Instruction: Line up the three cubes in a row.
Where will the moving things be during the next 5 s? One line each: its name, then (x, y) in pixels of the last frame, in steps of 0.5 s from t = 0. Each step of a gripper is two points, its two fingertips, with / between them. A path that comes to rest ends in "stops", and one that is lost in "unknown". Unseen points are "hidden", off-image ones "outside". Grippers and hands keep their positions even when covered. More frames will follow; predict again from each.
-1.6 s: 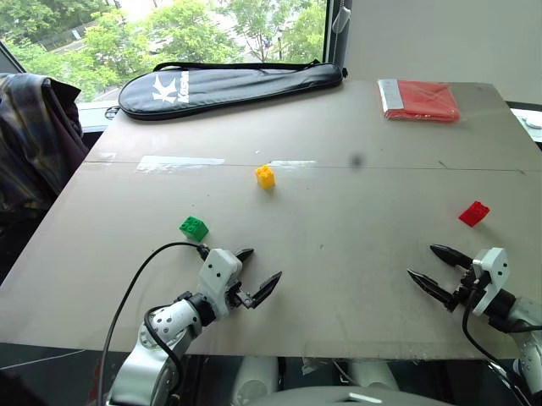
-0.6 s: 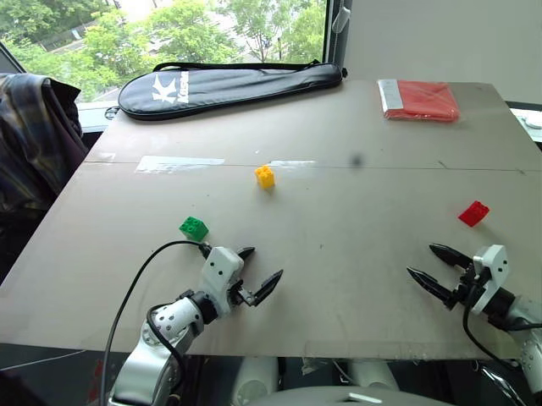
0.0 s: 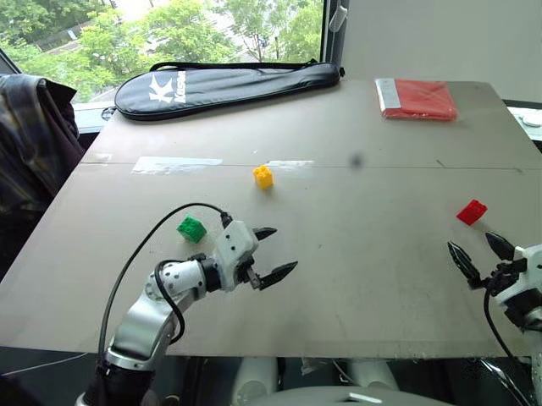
red cube: (472, 212) (469, 209) (466, 206) (453, 209) (395, 231) (382, 239) (381, 236) (381, 234) stops
left gripper: (277, 230)/(298, 261) (294, 216)/(311, 251) (310, 201)/(325, 241) (317, 198)/(330, 240) (301, 218)/(315, 259) (295, 225)/(310, 267) (292, 227)/(309, 269) (293, 228)/(309, 270) (296, 228)/(312, 270) (293, 228)/(310, 268) (248, 227)/(276, 255)
right gripper: (448, 242)/(485, 233) (451, 229)/(481, 224) (454, 215)/(477, 216) (444, 212)/(462, 213) (387, 238)/(402, 225) (377, 252)/(385, 228) (378, 256)/(379, 223) (380, 248)/(381, 218) (381, 243)/(384, 213) (384, 242)/(388, 211) (397, 246)/(401, 210)

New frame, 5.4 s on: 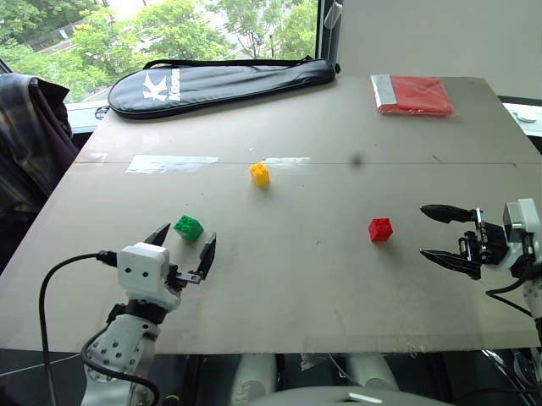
green cube: (188, 228) (189, 227) (191, 226) (254, 224) (331, 228) (347, 232) stops
yellow cube: (260, 174) (261, 173) (261, 173) (267, 173) (261, 173) (265, 173) (265, 173) (263, 173) (263, 173) (264, 173) (270, 181)
left gripper: (170, 223)/(215, 232) (158, 229)/(202, 231) (182, 229)/(202, 231) (246, 223)/(260, 233) (325, 222)/(331, 239) (342, 223)/(347, 244) (335, 214)/(340, 252) (296, 199)/(305, 235) (278, 185)/(292, 215) (260, 171)/(279, 194) (261, 177)/(278, 195)
right gripper: (419, 250)/(420, 208) (413, 250)/(413, 206) (410, 250)/(411, 206) (413, 256)/(416, 212) (423, 266)/(432, 227) (424, 270)/(434, 230) (425, 272)/(435, 232) (425, 272)/(436, 231) (421, 262)/(434, 224) (417, 253)/(433, 217) (417, 253)/(432, 218)

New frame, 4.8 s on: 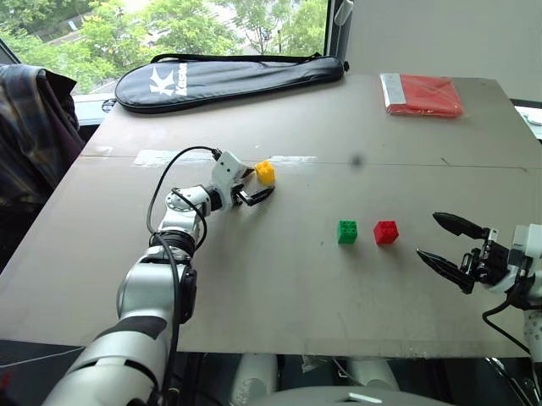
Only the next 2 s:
yellow cube: (265, 173) (278, 193) (291, 214) (300, 226) (302, 229)
left gripper: (255, 168)/(275, 187) (270, 189)/(283, 207) (284, 211)/(290, 226) (293, 218)/(296, 238) (291, 213)/(293, 243)
right gripper: (416, 250)/(432, 215) (418, 258)/(431, 222) (420, 267)/(430, 229) stops

